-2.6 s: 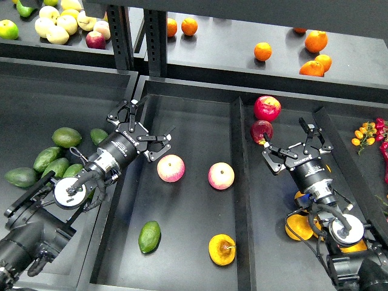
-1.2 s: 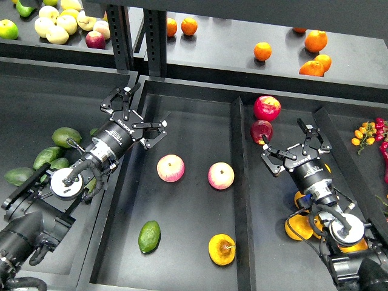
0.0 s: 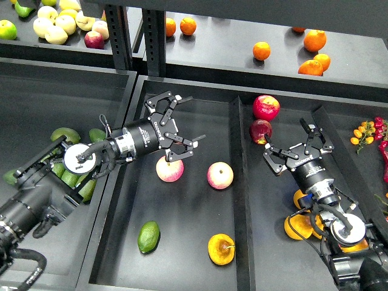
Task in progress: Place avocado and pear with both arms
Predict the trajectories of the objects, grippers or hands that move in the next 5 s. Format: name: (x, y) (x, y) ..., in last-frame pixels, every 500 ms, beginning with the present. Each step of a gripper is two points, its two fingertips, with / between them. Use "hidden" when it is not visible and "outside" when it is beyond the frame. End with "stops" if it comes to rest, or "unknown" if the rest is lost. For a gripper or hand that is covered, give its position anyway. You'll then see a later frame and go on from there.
green avocado: (149, 236) (149, 236) (149, 236) (149, 236) (150, 238) (149, 240) (145, 232) (124, 180) (79, 171) (64, 189) (58, 195)
left gripper: (192, 98)/(206, 136) (142, 216)/(167, 193) (145, 230)/(171, 209) (141, 242)/(167, 223) (136, 248)/(163, 230) (135, 248)/(158, 231) (133, 236)/(153, 223) (113, 187)/(133, 173) (67, 177)/(88, 163) (55, 196)/(73, 180) (75, 184)/(86, 159)
right gripper: (266, 135)/(301, 119) (269, 133)/(305, 118) (269, 133)/(305, 118) (270, 133)/(306, 118) (270, 133)/(307, 118) (272, 132)/(308, 118) (274, 131)/(310, 118) stops

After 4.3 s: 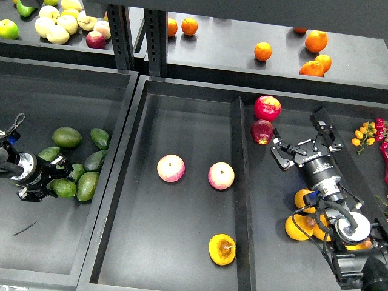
green avocado: (63, 188) (65, 192) (46, 201) (47, 196) hidden hidden hidden hidden hidden (47, 196) (47, 196)
left gripper: (55, 195)/(73, 179) (56, 198)/(75, 180) (109, 160)/(107, 123) (141, 100)/(163, 125) (136, 97)/(164, 127) (131, 99)/(161, 128) (132, 100)/(163, 129) (133, 101)/(163, 130) (134, 103)/(163, 131) (135, 106)/(165, 134) (137, 108)/(166, 136)
right gripper: (275, 129)/(312, 115) (275, 129)/(312, 115) (273, 129)/(310, 114) (249, 140)/(279, 115) (255, 162)/(272, 173) (244, 193)/(259, 226) (225, 215)/(245, 245) (229, 223)/(248, 252) (231, 220)/(245, 252) (251, 200)/(263, 234) (241, 208)/(254, 242)

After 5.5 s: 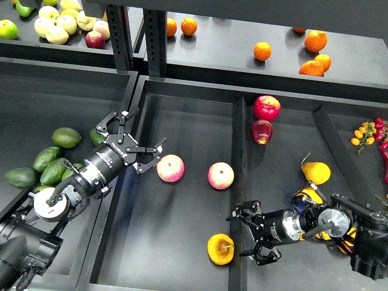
yellow pear: (221, 249) (221, 249) (221, 249) (225, 247) (229, 241) (246, 210) (273, 220) (292, 241) (308, 261) (303, 262) (301, 261)
right gripper: (226, 219)/(239, 255) (216, 237)/(230, 269) (212, 243)/(226, 273) (220, 240)/(231, 267) (230, 234)/(236, 253) (249, 204)/(252, 221) (275, 213)/(279, 230) (294, 236)/(299, 255) (310, 257)/(316, 280) (316, 240)/(329, 274) (323, 193)/(326, 232)

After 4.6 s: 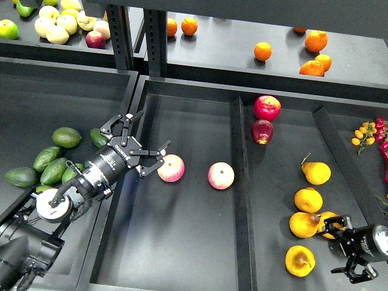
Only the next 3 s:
right gripper: (316, 233)/(332, 271) (324, 181)/(324, 221) (297, 149)/(322, 116) (251, 127)/(282, 102) (244, 149)/(275, 126) (239, 168)/(270, 146) (239, 175)/(269, 152)

